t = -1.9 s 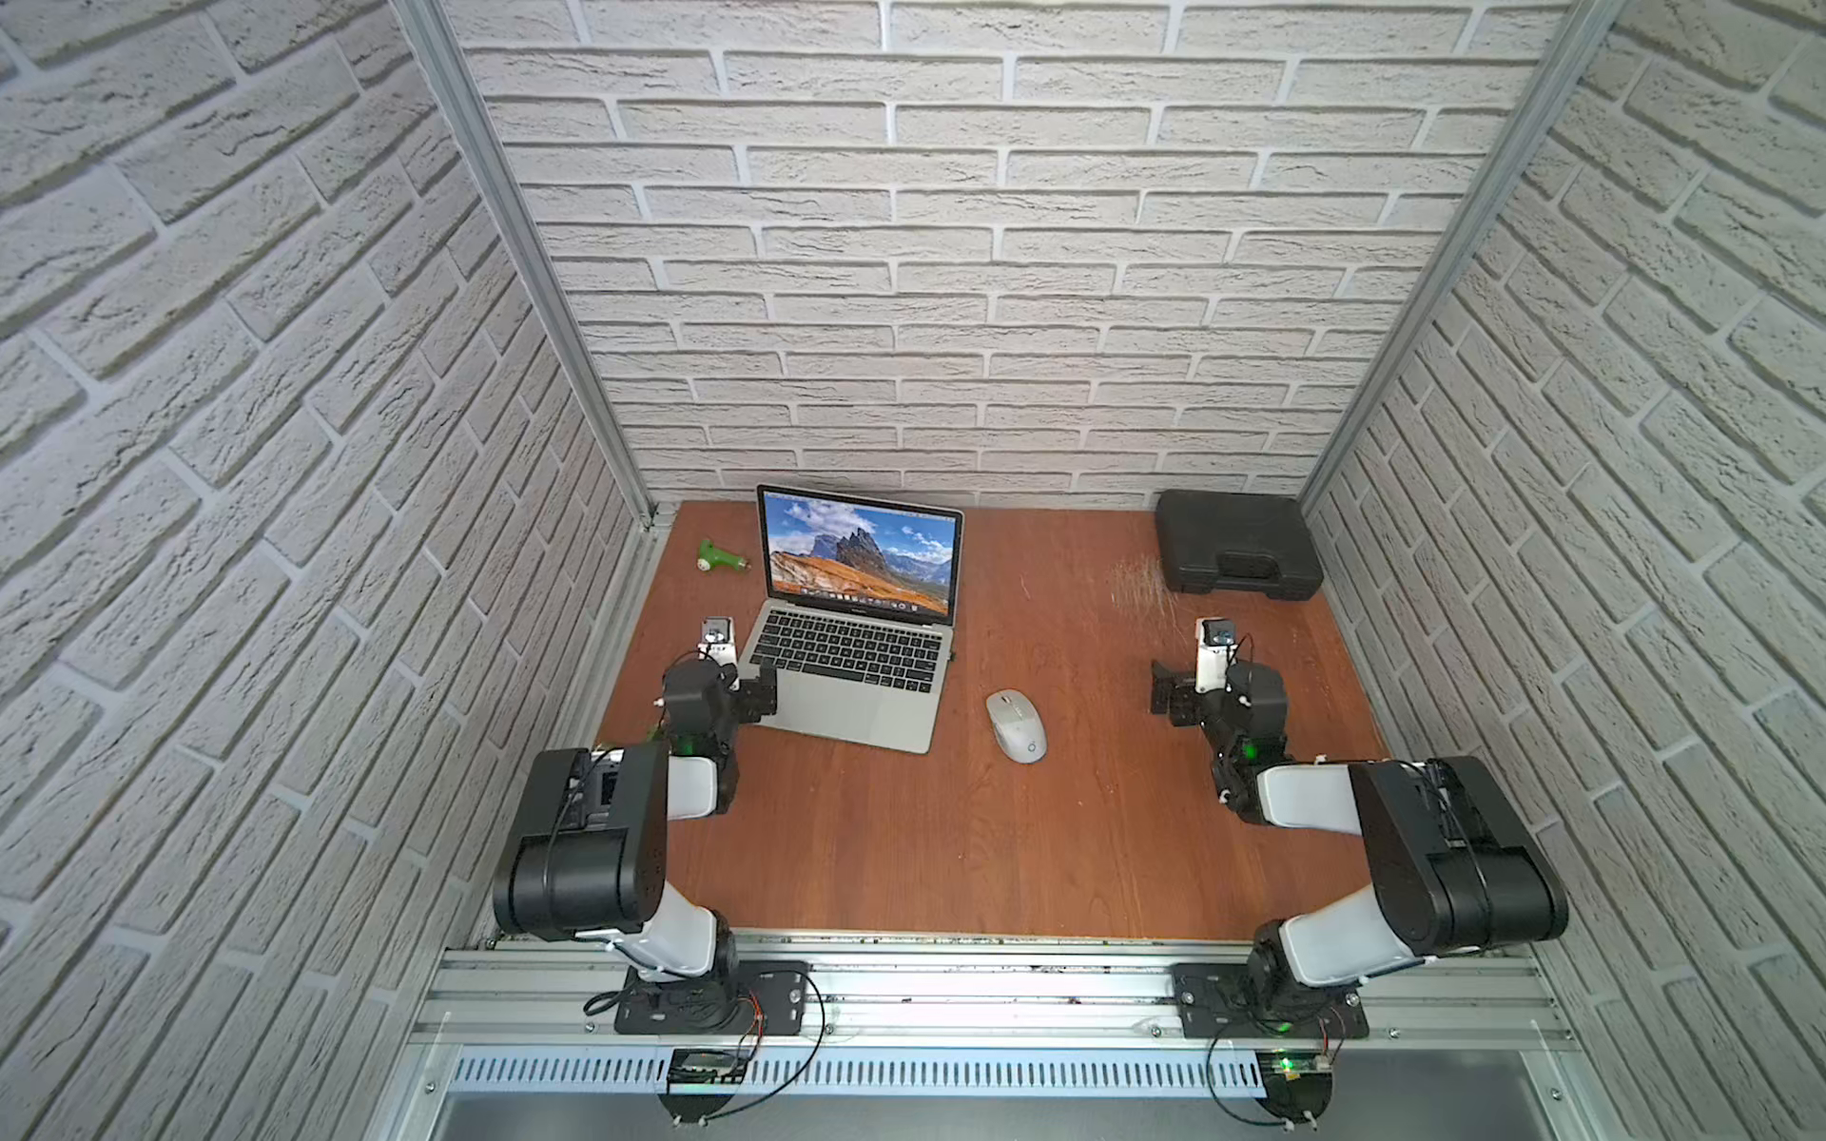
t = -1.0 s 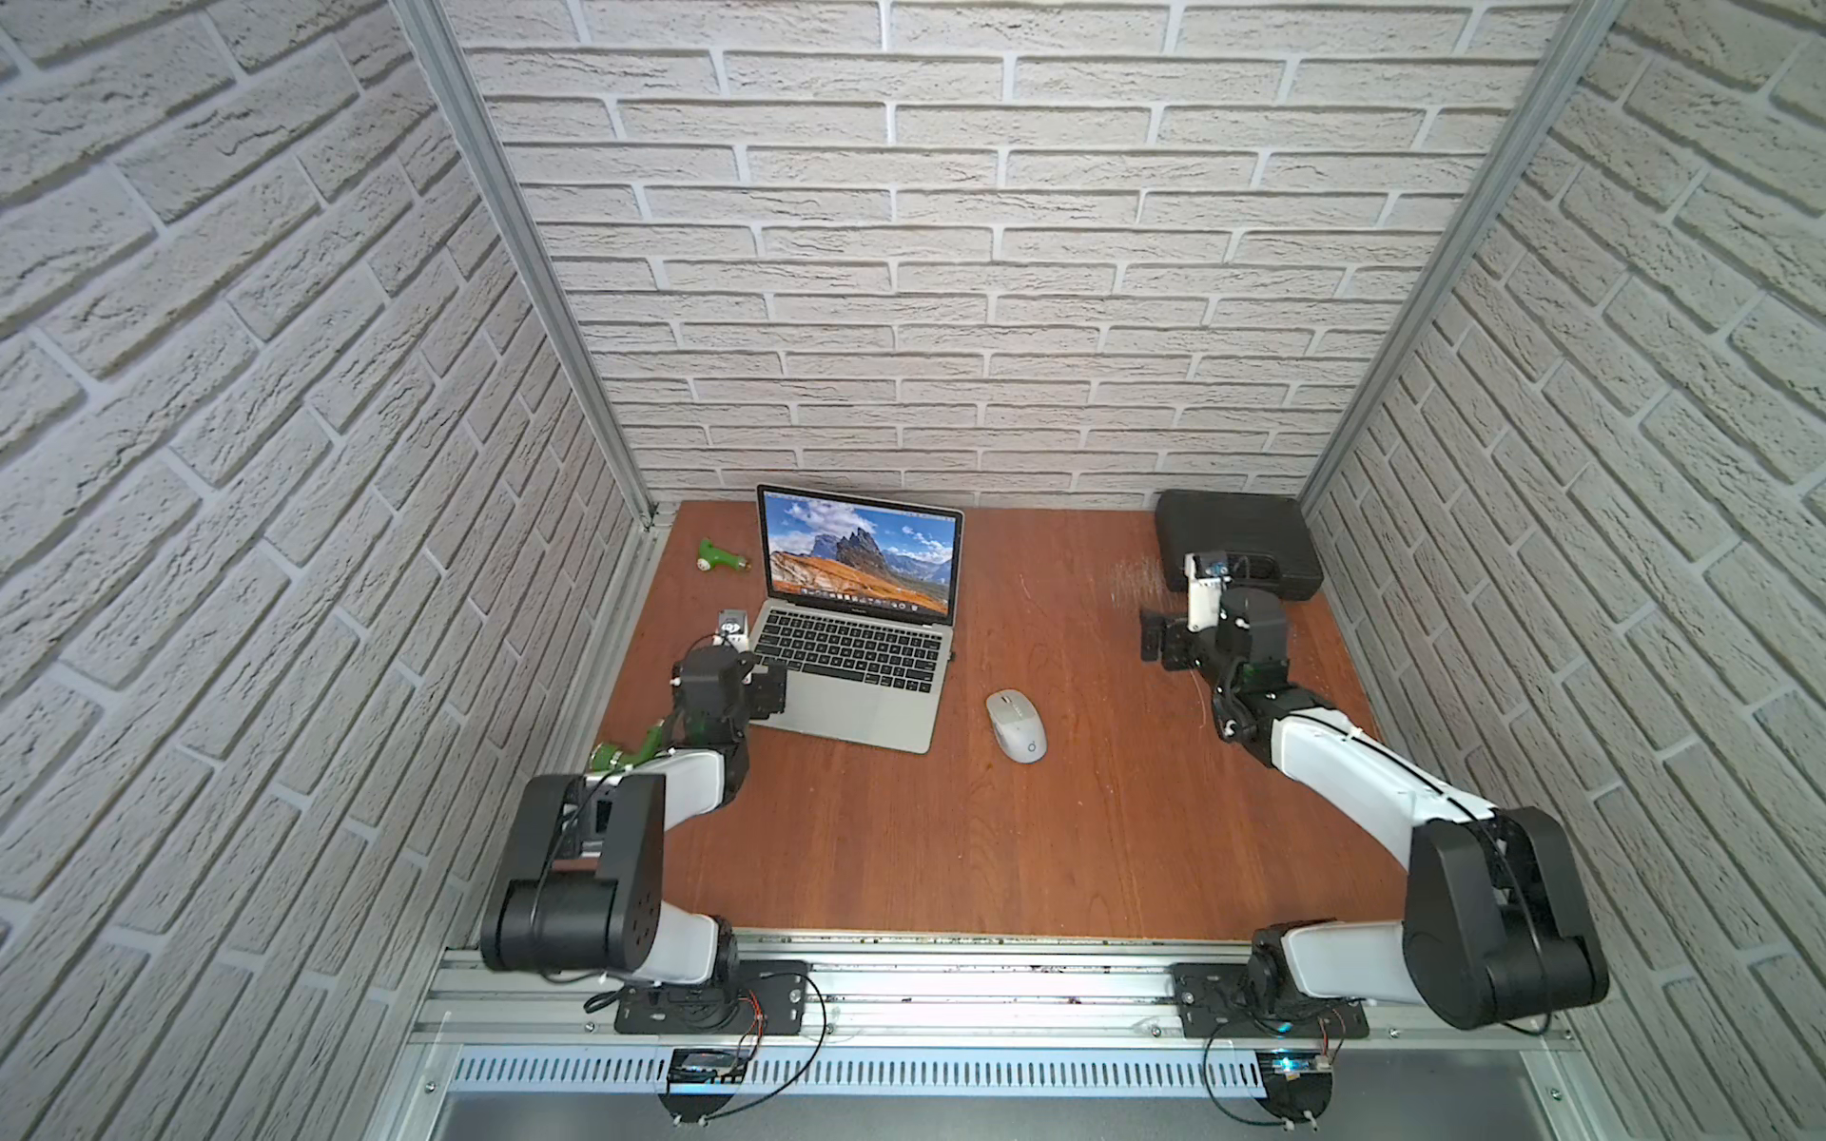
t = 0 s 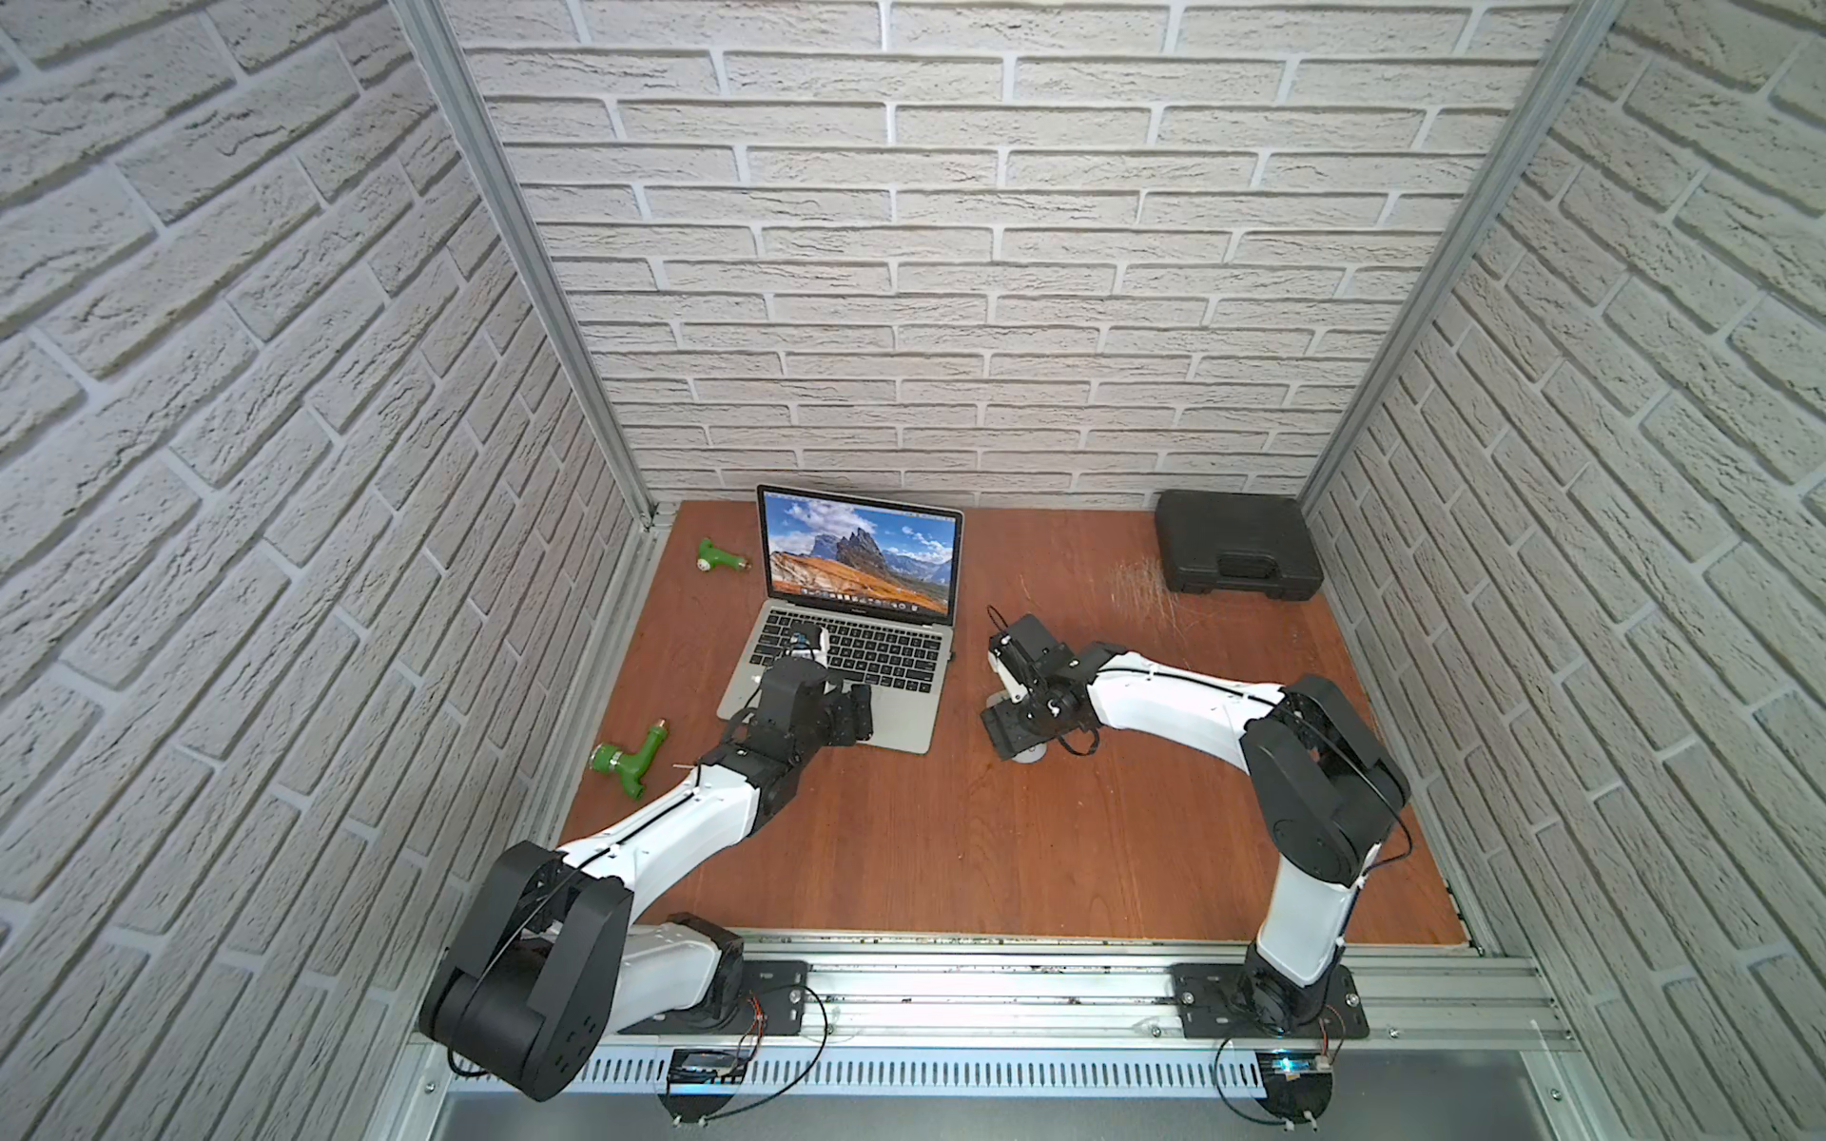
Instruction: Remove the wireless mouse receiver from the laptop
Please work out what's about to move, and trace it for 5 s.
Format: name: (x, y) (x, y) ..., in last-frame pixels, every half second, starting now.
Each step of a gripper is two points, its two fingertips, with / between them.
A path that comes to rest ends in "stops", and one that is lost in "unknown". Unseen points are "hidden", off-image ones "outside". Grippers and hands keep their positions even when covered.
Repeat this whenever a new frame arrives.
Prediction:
white wireless mouse: (1016, 725) (1002, 732) (992, 684) (988, 723) (987, 722) (987, 715) (987, 707) (984, 702) (979, 707) (976, 707) (927, 733)
robot's left gripper: (808, 690)/(866, 689) (809, 693)/(870, 698) (894, 661)/(939, 722) (983, 686)/(1002, 765) (989, 704)/(1000, 743) (972, 697)/(985, 733) (968, 688)/(990, 746) (960, 695)/(983, 751) (962, 696)/(979, 736) (961, 704)/(974, 733) (915, 721)/(930, 736)
robot's right gripper: (995, 737)/(1044, 717) (995, 740)/(1032, 721) (989, 698)/(998, 690) (988, 735)/(986, 734) (984, 718)/(986, 719) (984, 704)/(990, 708) (982, 693)/(990, 699) (984, 689)/(988, 694) (979, 693)/(980, 698) (979, 697)/(982, 701) (1022, 667)/(1047, 631)

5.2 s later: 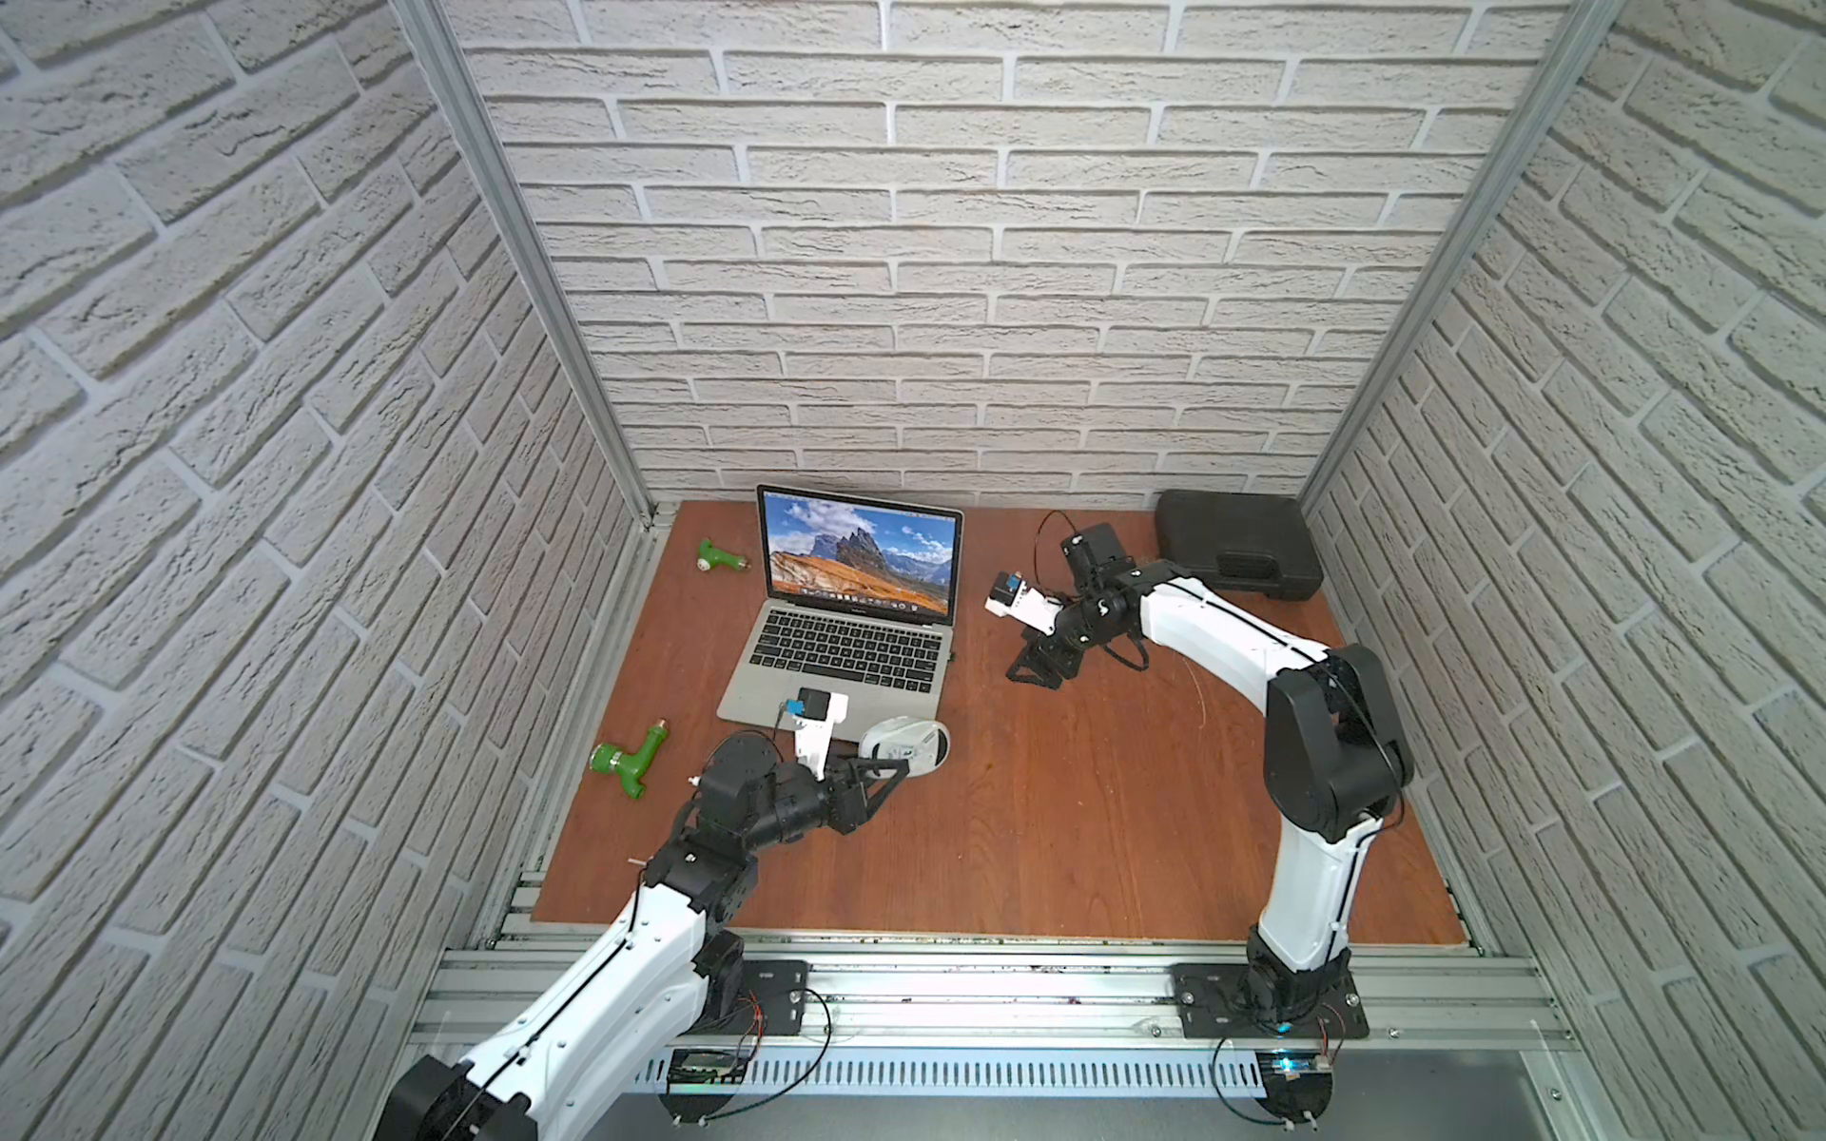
white wireless mouse: (904, 745) (870, 804) stops
small USB receiver: (953, 645) (953, 645) (953, 645) (951, 650) (949, 653) (947, 653) (947, 653) (947, 656) (959, 667) (980, 685) (996, 713)
robot's left gripper: (891, 760)/(905, 766) (861, 830)/(876, 820) (867, 828)/(883, 818) (869, 825)/(885, 815) (869, 825)/(885, 815) (866, 827)/(887, 813) (829, 819)/(875, 791) (801, 795)/(853, 766) (789, 767)/(840, 740) (850, 700)/(873, 686) (927, 694)/(938, 683)
robot's right gripper: (1011, 676)/(1025, 638) (962, 664)/(970, 631) (955, 672)/(962, 639) (951, 668)/(956, 645) (951, 662)/(953, 651) (950, 661)/(952, 653) (950, 661)/(952, 654) (951, 661)/(953, 654) (966, 666)/(968, 659) (997, 688)/(999, 680) (1007, 727)/(1008, 717)

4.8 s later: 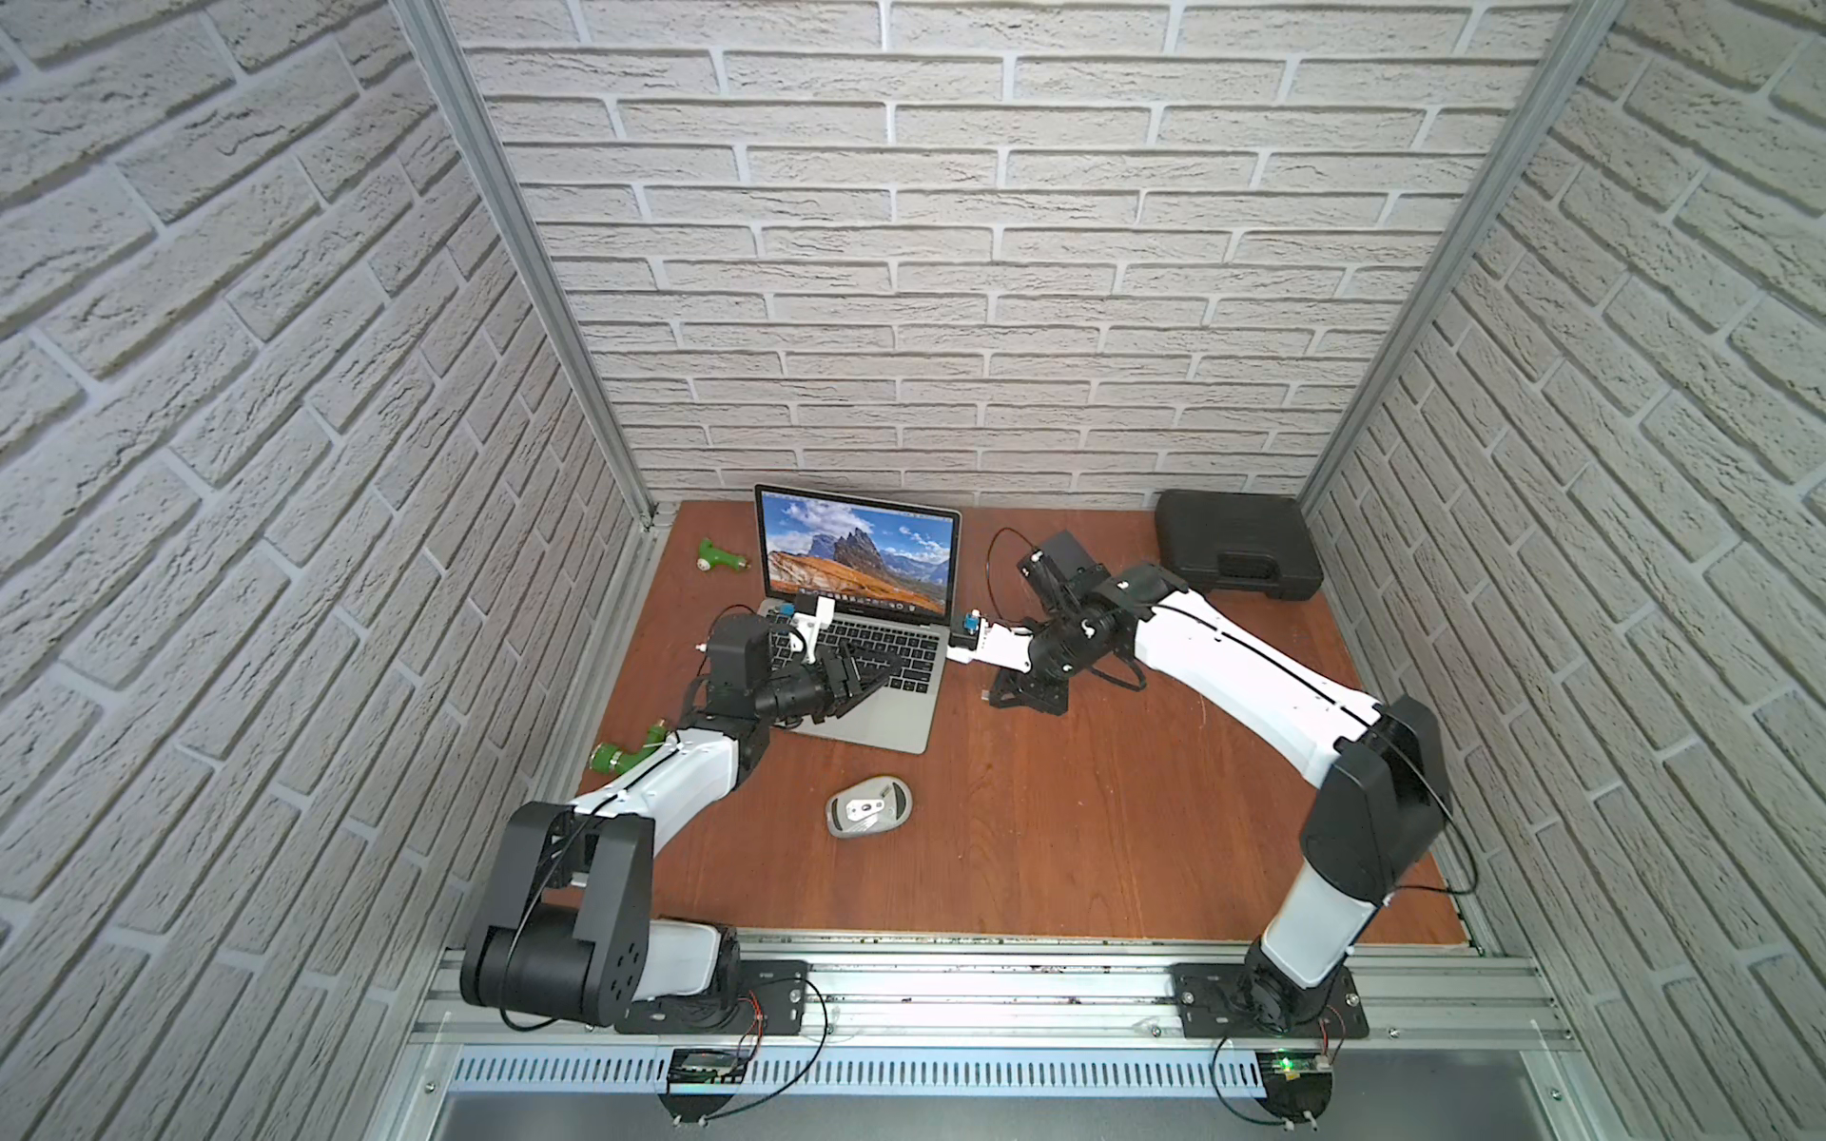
robot's left gripper: (888, 676)/(902, 663) (955, 704)/(964, 696) (985, 713)/(991, 705) (997, 718)/(1001, 711) stops
robot's right gripper: (997, 702)/(999, 692) (1013, 736)/(1014, 726) stops

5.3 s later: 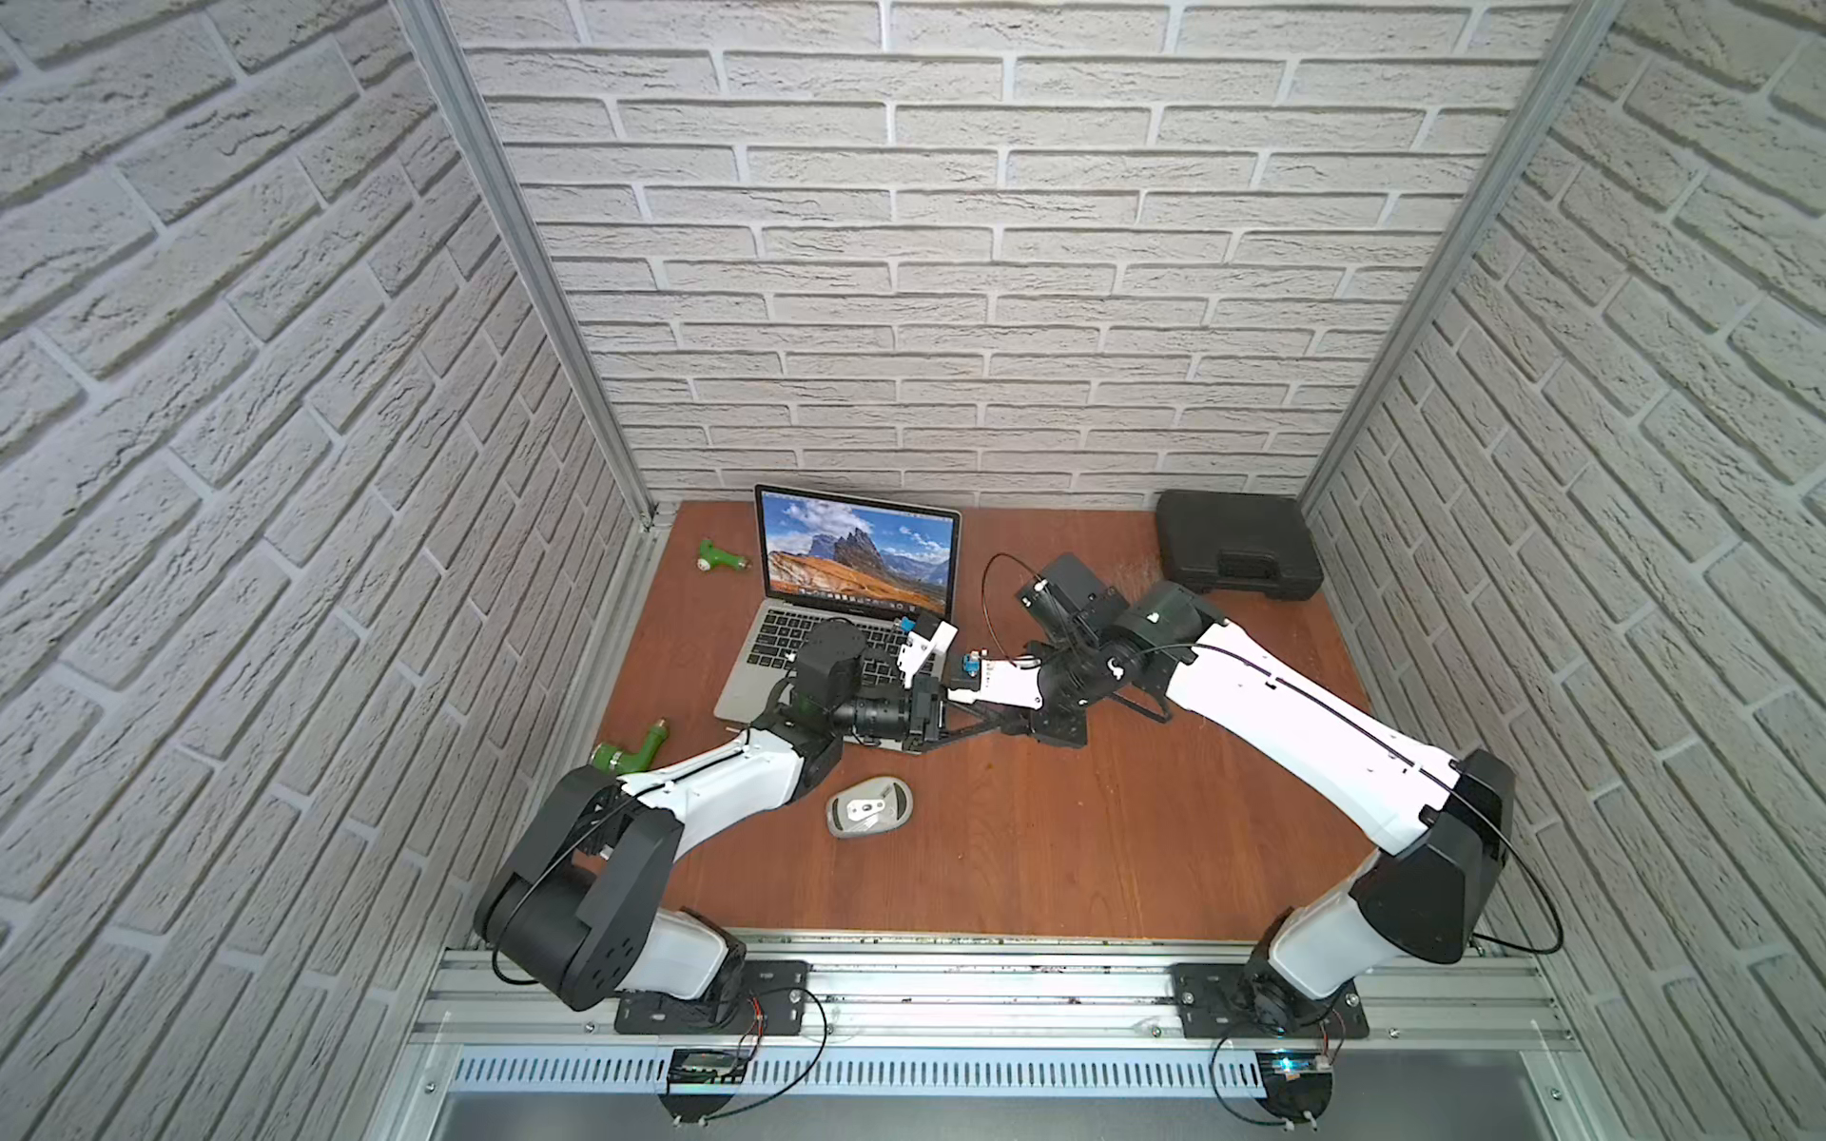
small USB receiver: (999, 725) (999, 725) (999, 690) (1021, 650) (1029, 632) (1026, 630) (1025, 630) (1001, 652) (917, 753) (871, 794) (875, 793)
robot's left gripper: (997, 724)/(999, 722) (994, 719)/(995, 718) (992, 693)/(993, 692) (1022, 635)/(1023, 634) (1025, 631)/(1025, 630) (1023, 629)/(1024, 628) (1022, 628)/(1023, 628) (920, 632)/(937, 615) (815, 786)/(841, 751) (826, 817)/(856, 783) (833, 811)/(858, 783)
robot's right gripper: (1007, 730)/(1007, 719) (1006, 726)/(1006, 715) (1069, 652)/(1096, 613) (1044, 609)/(1052, 616) (1030, 615)/(1033, 621) (1024, 621)/(1025, 623) (1022, 622)/(1023, 623) (1020, 619)/(1021, 619) (910, 763)/(912, 762) (864, 789)/(866, 789) (881, 788)/(883, 787)

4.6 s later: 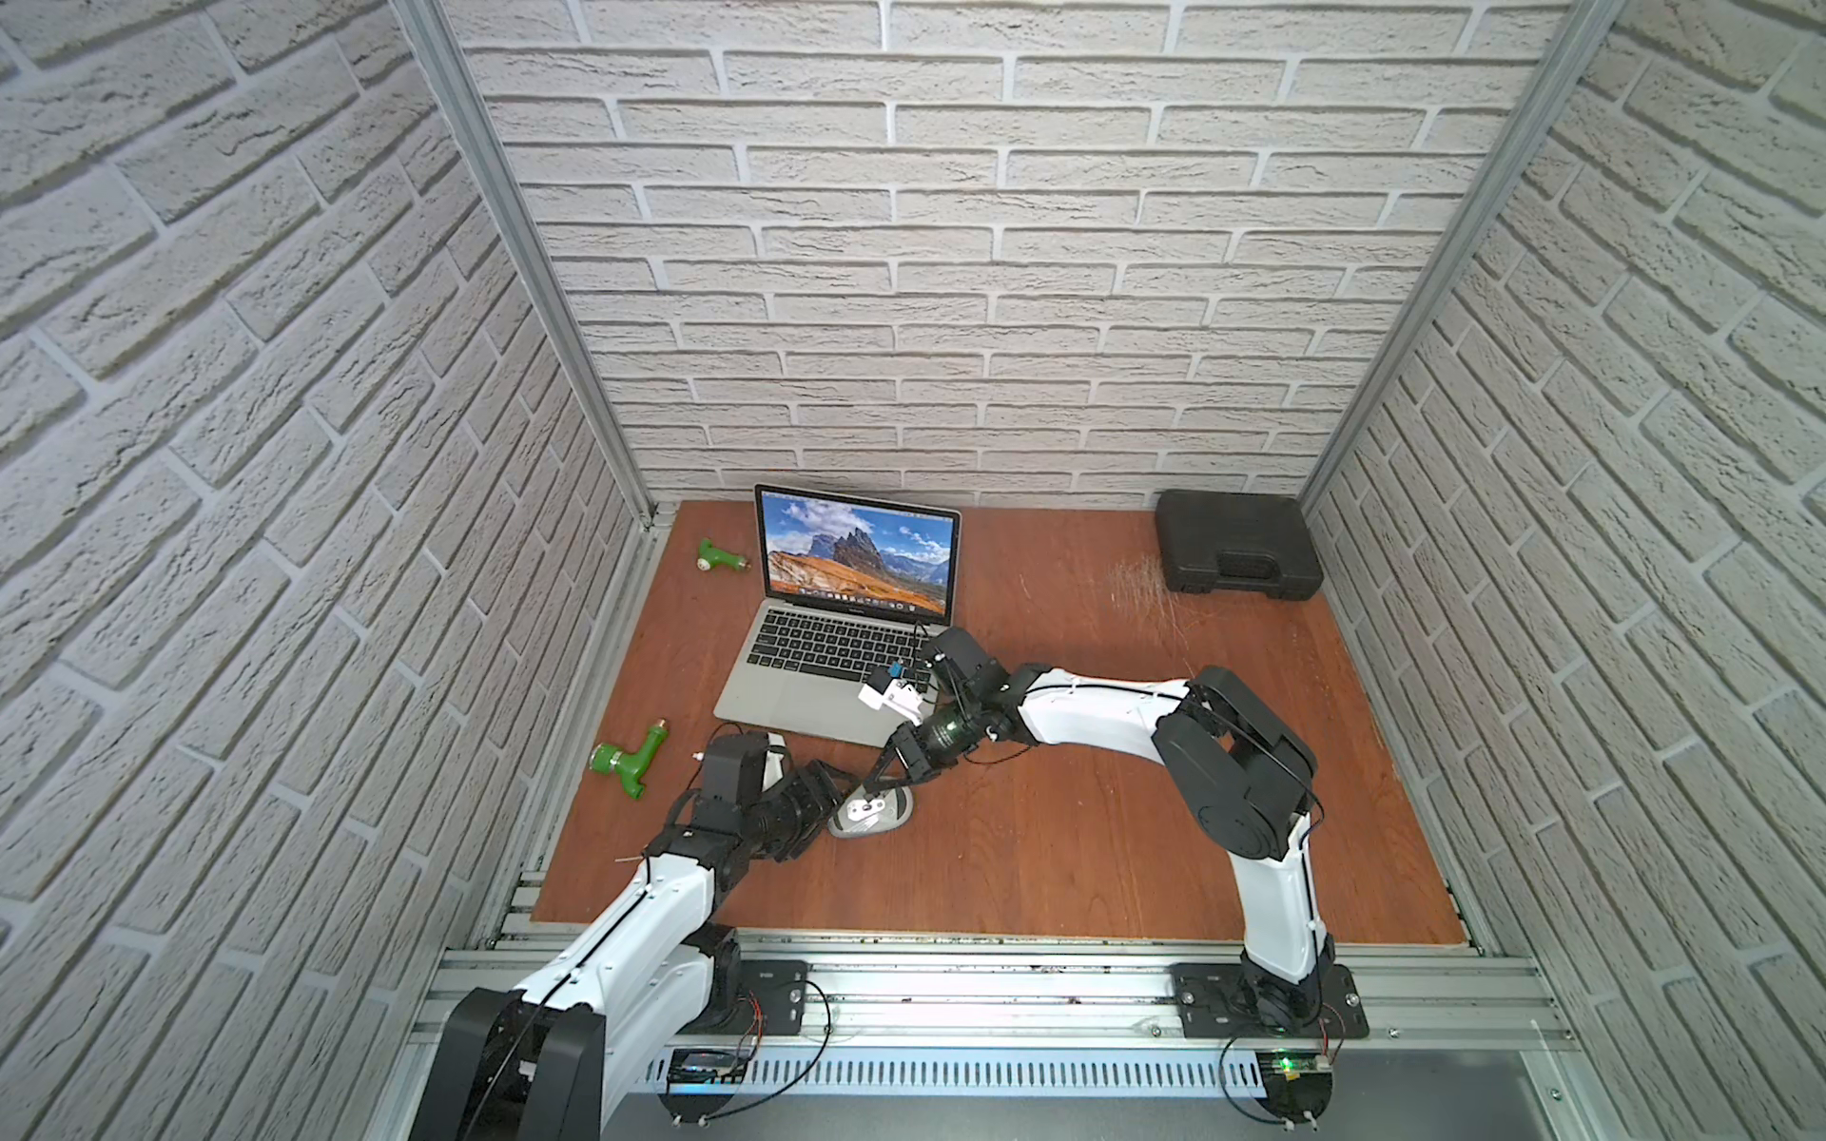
white wireless mouse: (870, 807) (873, 807) (871, 809) (874, 806) (902, 779) (929, 751) (958, 789) (967, 803) (962, 794) stops
small USB receiver: (867, 793) (878, 793) (882, 791) (889, 787) (924, 767) (960, 747) (971, 755) (979, 768) (980, 779) stops
robot's left gripper: (829, 813)/(857, 782) (832, 810)/(857, 782) (835, 834)/(859, 803) (845, 817)/(863, 797) (844, 799)/(858, 787) (897, 754)/(907, 745) (937, 775)/(943, 768) (949, 792)/(954, 785) (939, 780)/(944, 773) stops
robot's right gripper: (867, 787)/(870, 786) (882, 788)/(884, 788) (884, 792)/(886, 792) (882, 789)/(884, 788) (906, 769)/(909, 769) (962, 737)/(963, 733) (984, 750)/(983, 744) (982, 770)/(980, 765) (988, 780)/(987, 775) (979, 780)/(977, 775) (974, 783)/(972, 778)

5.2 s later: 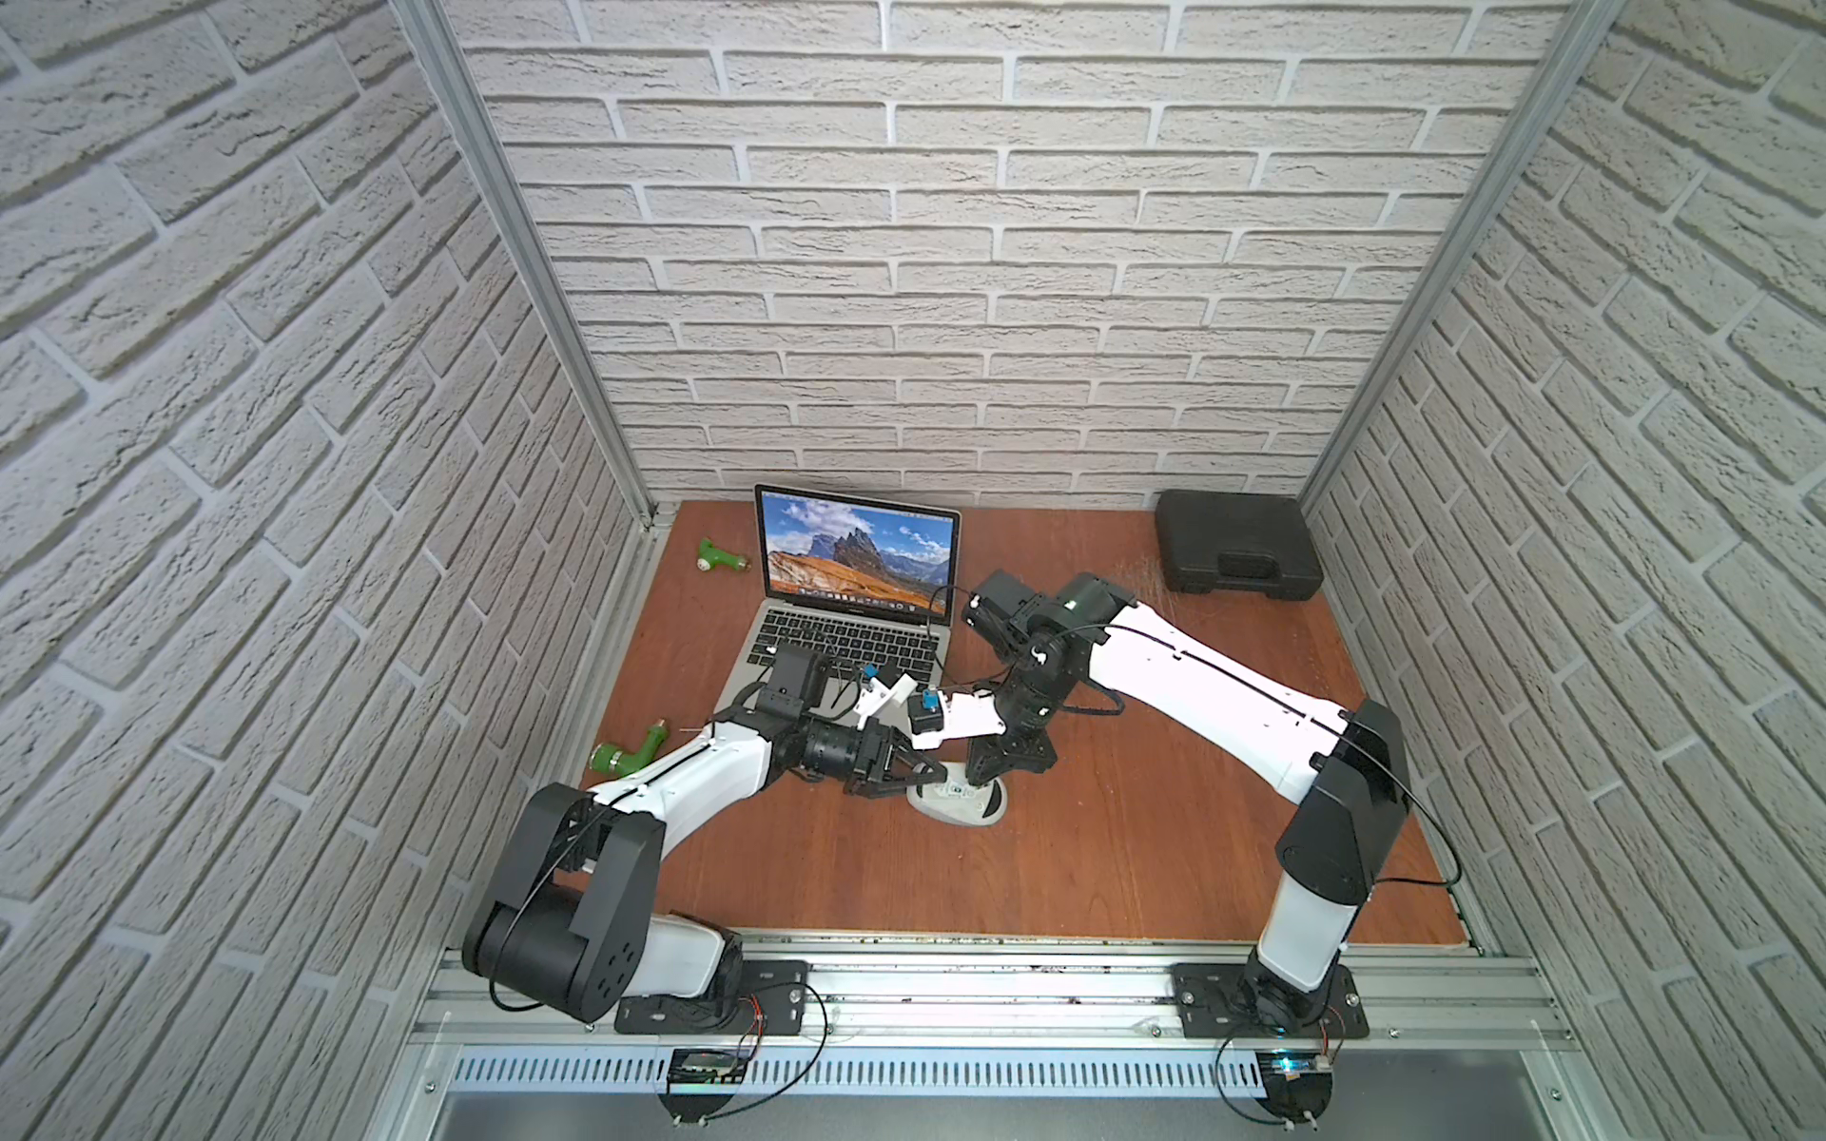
white wireless mouse: (956, 793) (956, 793) (956, 790) (953, 790) (953, 790) (953, 787) (948, 759) (948, 717) (961, 692) (976, 684) (978, 680)
small USB receiver: (970, 784) (973, 784) (970, 782) (967, 782) (967, 784) (967, 787) (965, 759) (964, 714) (967, 693) hidden hidden
robot's left gripper: (936, 781)/(943, 774) (936, 781)/(943, 774) (935, 779)/(941, 772) (934, 777)/(940, 771) (932, 777)/(939, 770) (933, 776)/(939, 770) (926, 757)/(932, 753) (921, 701)/(931, 702) (939, 685)/(947, 686) (953, 672)/(959, 675) (955, 669)/(960, 673)
robot's right gripper: (975, 783)/(973, 779) (982, 780)/(980, 775) (980, 779)/(979, 774) (978, 779)/(976, 774) (976, 780)/(974, 774) (974, 786)/(967, 752) (1011, 664)/(1033, 660) (1003, 667)/(1021, 716) (978, 649)/(1001, 673) (982, 686)/(999, 695) (983, 669)/(995, 683)

